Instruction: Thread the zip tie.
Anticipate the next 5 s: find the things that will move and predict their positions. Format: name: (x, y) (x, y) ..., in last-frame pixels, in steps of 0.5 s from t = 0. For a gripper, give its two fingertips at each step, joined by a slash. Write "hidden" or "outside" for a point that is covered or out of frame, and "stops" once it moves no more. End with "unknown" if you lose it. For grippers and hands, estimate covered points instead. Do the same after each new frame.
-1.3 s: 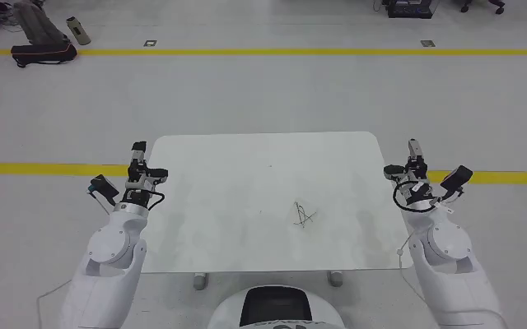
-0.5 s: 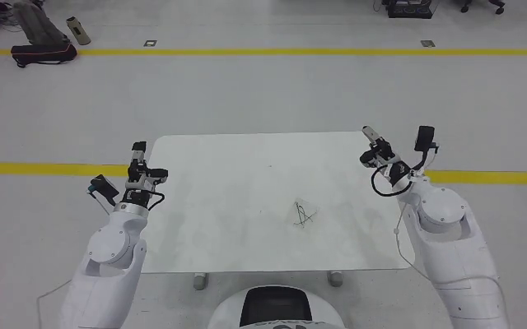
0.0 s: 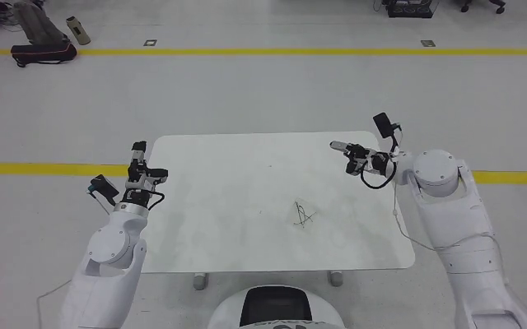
robot's right gripper: (331, 143)/(349, 166) (319, 145)/(342, 163) (300, 167)/(333, 174) (293, 177)/(330, 177) (287, 189)/(326, 184) (287, 189)/(326, 184) (299, 173)/(339, 166) (291, 186)/(330, 179) (287, 193)/(327, 186) (286, 200)/(325, 192) (281, 205)/(320, 198)

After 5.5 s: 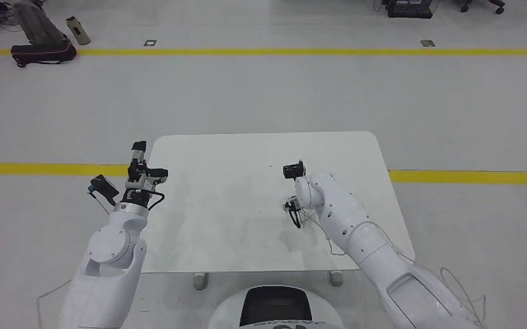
robot's right gripper: (281, 209)/(320, 202) (280, 209)/(320, 205) (284, 210)/(324, 205) (283, 211)/(319, 207) (291, 213)/(312, 210) (292, 213)/(311, 211) (293, 213)/(310, 211) (295, 214)/(309, 213) (301, 214)/(303, 213) stops

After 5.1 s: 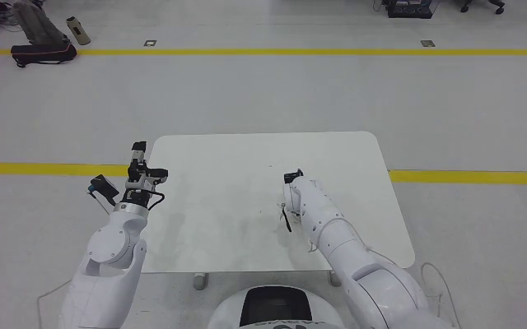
robot's right gripper: (300, 212)/(306, 212) (298, 210)/(307, 209) (299, 208)/(309, 207) (301, 211)/(311, 209) (303, 213)/(312, 211) (307, 211)/(308, 211) (305, 208)/(305, 208) (307, 206)/(307, 206) (308, 205)/(308, 205) (307, 204)/(308, 204) (303, 206)/(314, 204)

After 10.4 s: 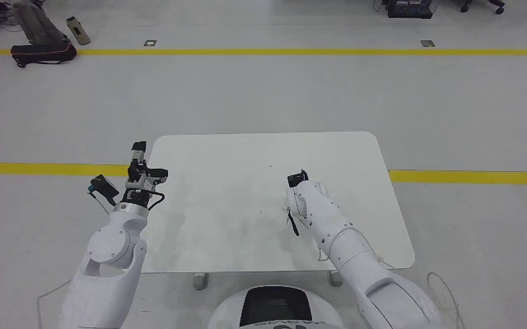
black zip tie: hidden hidden hidden (307, 200) (291, 196) (282, 195) (279, 194) (277, 197) (272, 202) (266, 207) (260, 212)
robot's left gripper: (160, 171)/(140, 142) (160, 171)/(140, 142) (160, 171)/(140, 142) (160, 171)/(140, 142) (160, 171)/(140, 142) (160, 171)/(140, 142) (166, 169)/(148, 141) (170, 171)/(157, 146) (196, 174)/(196, 158) (204, 174)/(208, 163) (214, 177)/(223, 171)
robot's right gripper: (310, 213)/(311, 213) (310, 209)/(310, 209) (314, 205)/(315, 205) (306, 200)/(306, 199) (290, 196)/(290, 196) (278, 195)/(278, 195) (279, 191)/(279, 191) (278, 194)/(278, 194) (269, 202)/(269, 203) (265, 209)/(265, 209) (259, 212)/(259, 213)

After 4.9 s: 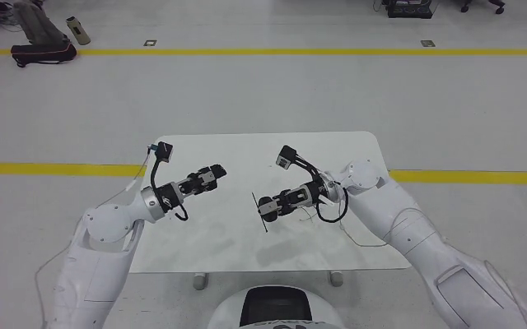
black zip tie: (259, 212) (260, 213) (258, 211) (256, 211) (255, 211) (255, 209) (255, 206) (254, 203) (252, 201) (241, 180) (232, 164)
robot's left gripper: (213, 176)/(222, 170) (224, 188)/(234, 183) (227, 189)/(241, 184) (233, 187)/(245, 182) (240, 187)/(248, 181) (247, 186)/(252, 182) (249, 185)/(252, 183) (250, 185)/(252, 184) (249, 182)/(249, 182) (231, 162)/(231, 162) (224, 153)/(224, 153)
robot's right gripper: (259, 213)/(259, 213) (259, 213)/(259, 213) (257, 212)/(257, 212) (255, 212)/(255, 212) (254, 212)/(254, 212) (255, 209)/(255, 209) (255, 206)/(255, 206) (253, 205)/(253, 205) (253, 202)/(253, 203) (274, 184)/(268, 199) (280, 176)/(270, 192)

